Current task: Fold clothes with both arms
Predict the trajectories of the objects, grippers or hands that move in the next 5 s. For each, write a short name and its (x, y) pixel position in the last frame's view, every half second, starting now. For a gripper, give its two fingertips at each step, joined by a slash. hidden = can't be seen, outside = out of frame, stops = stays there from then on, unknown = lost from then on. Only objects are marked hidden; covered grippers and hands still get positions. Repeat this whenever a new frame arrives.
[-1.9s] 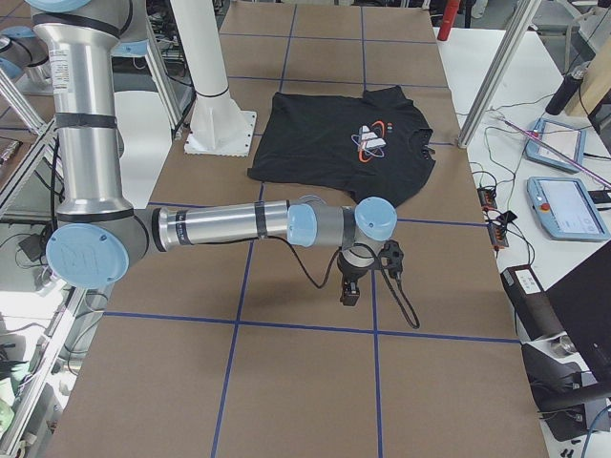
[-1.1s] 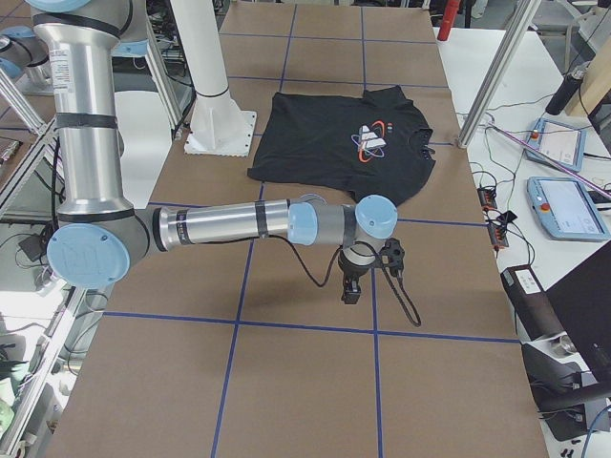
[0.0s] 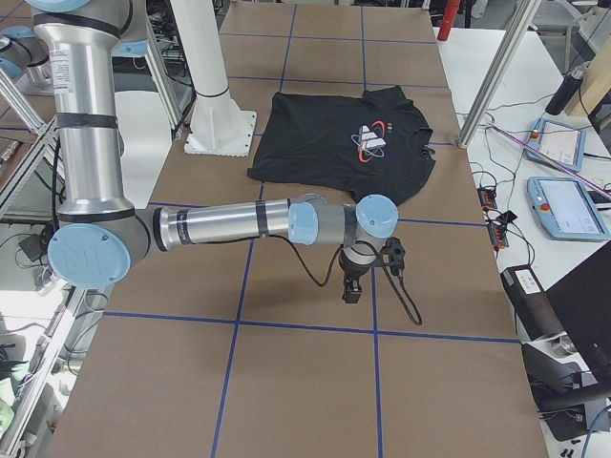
robot's right gripper: (343, 266)/(346, 297) (344, 263)/(348, 294) (350, 249)/(355, 278) (355, 223)/(353, 249) (367, 209)/(362, 232) (384, 209)/(379, 231) (381, 208)/(376, 229) (379, 210)/(375, 226) (376, 216)/(376, 216) (379, 198)/(379, 198) (390, 162)/(390, 162)

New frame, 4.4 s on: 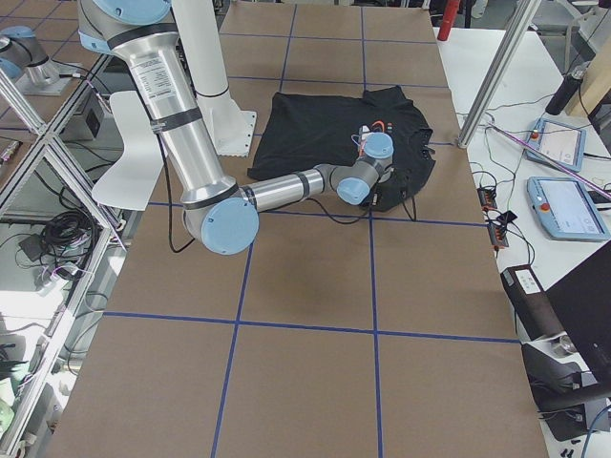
robot's left gripper: outside outside outside (362, 13)/(358, 18) (374, 44)/(371, 50) (387, 66)/(383, 72) (395, 77)/(392, 83) (396, 81)/(393, 87) (397, 84)/(395, 88) (397, 87)/(397, 87) (395, 82)/(395, 82)
robot's right gripper: (378, 201)/(378, 201) (389, 166)/(389, 166) (394, 149)/(394, 149) (395, 144)/(393, 150) (391, 133)/(383, 151) (379, 140)/(371, 160) (375, 144)/(366, 165) stops

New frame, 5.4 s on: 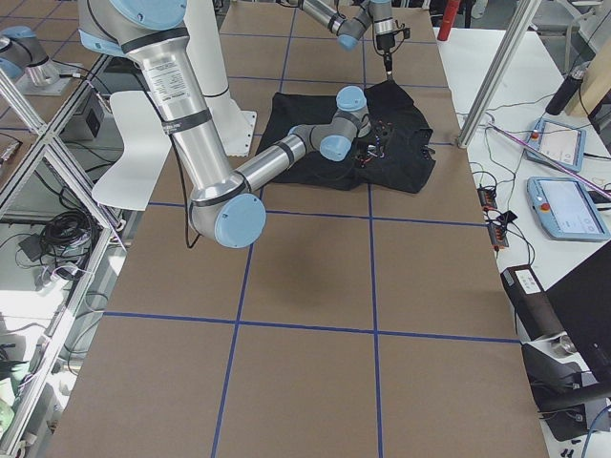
robot's left gripper: (389, 80)/(389, 80) (391, 101)/(391, 101) (393, 103)/(394, 106) (376, 86)/(377, 89) (366, 79)/(367, 80) (366, 79)/(367, 80) (366, 79)/(367, 80) (366, 79)/(367, 80) (366, 79)/(367, 80) (350, 78)/(353, 79) (311, 84)/(316, 88)
robot's right gripper: (372, 146)/(364, 167) (372, 147)/(363, 168) (371, 146)/(362, 166) (344, 147)/(332, 167) (291, 151)/(277, 170) (265, 155)/(253, 173) (259, 155)/(246, 173) (259, 160)/(247, 176) (257, 168)/(253, 175) (254, 168)/(254, 169) (254, 165)/(253, 166)

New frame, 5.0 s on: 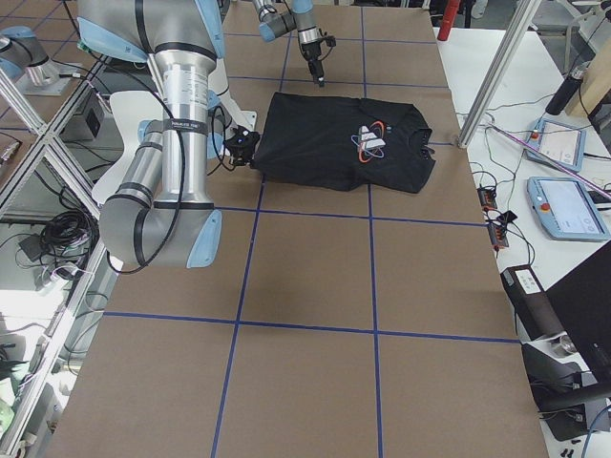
black printed T-shirt: (344, 142) (344, 142) (344, 142) (344, 142) (344, 142) (341, 140) (342, 138) (355, 139) (369, 141) (377, 140) (380, 140)
robot's left gripper: (311, 84)/(316, 88) (286, 85)/(289, 90) (277, 90)/(279, 96) (276, 93)/(279, 99) (278, 97)/(278, 97) (272, 89)/(273, 90) (281, 71)/(281, 71) (327, 69)/(328, 69) (365, 74)/(366, 74) (390, 81)/(390, 82) (403, 87)/(404, 88)
robot's right gripper: (254, 165)/(253, 166) (254, 165)/(253, 165) (253, 165)/(253, 166) (253, 165)/(253, 165) (253, 165)/(253, 165) (255, 162)/(254, 163) (265, 159)/(264, 159) (311, 149)/(310, 149) (363, 155)/(363, 155) (399, 165)/(399, 165) (414, 170)/(413, 172)

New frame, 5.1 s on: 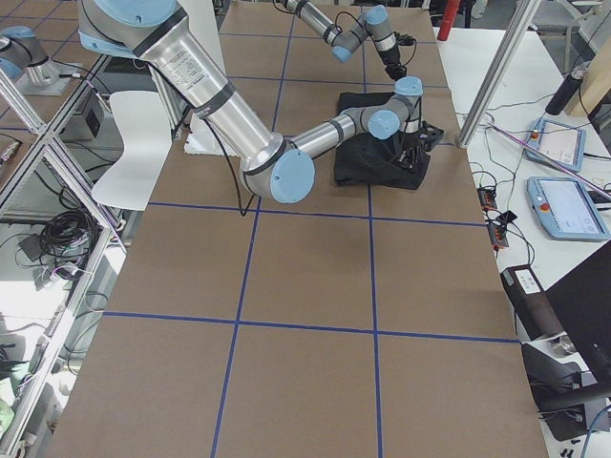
black printed T-shirt: (381, 140) (380, 141) (380, 142) (379, 142) (379, 142) (379, 142) (376, 143) (355, 147) (334, 151) (328, 152) (327, 152)
robot's left gripper: (404, 86)/(408, 87) (404, 78)/(414, 80) (404, 76)/(414, 78) (404, 75)/(414, 77) (403, 74)/(413, 76) (402, 74)/(411, 76) (401, 73)/(411, 75) (398, 72)/(407, 73) (387, 68)/(395, 69) (373, 69)/(380, 70) (349, 88)/(354, 92)
robot's right gripper: (419, 166)/(413, 173) (412, 157)/(398, 172) (367, 164)/(353, 181) (346, 168)/(331, 184) (341, 171)/(328, 186) (337, 177)/(335, 179) (338, 174)/(338, 174) (306, 160)/(306, 160) (251, 140)/(250, 141) (253, 132)/(242, 140) (291, 130)/(273, 145)

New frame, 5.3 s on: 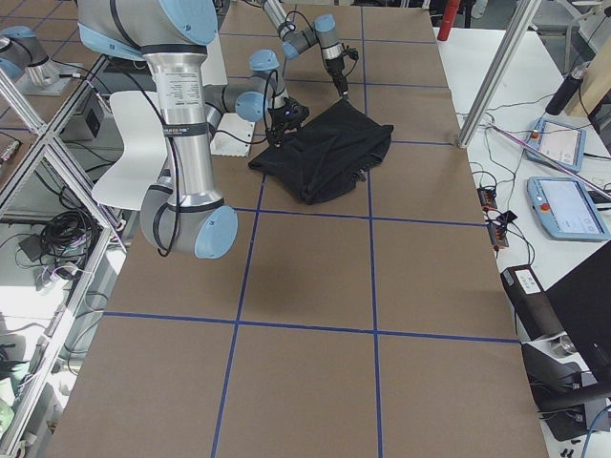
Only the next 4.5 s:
black printed T-shirt: (327, 152) (327, 152) (328, 151) (338, 146) (357, 140) stops
robot's left gripper: (342, 96)/(346, 99) (339, 101)/(341, 103) (342, 101)/(342, 102) (373, 93)/(373, 93) (413, 100)/(414, 100) (422, 100)/(425, 103) (394, 84)/(398, 87) (383, 74)/(386, 77) stops
robot's right gripper: (299, 134)/(282, 149) (301, 136)/(284, 151) (302, 140)/(285, 154) (303, 140)/(285, 155) (303, 141)/(286, 156) (305, 142)/(289, 157) (315, 138)/(299, 152) (311, 143)/(294, 156) (309, 152)/(292, 165) (312, 151)/(297, 162)

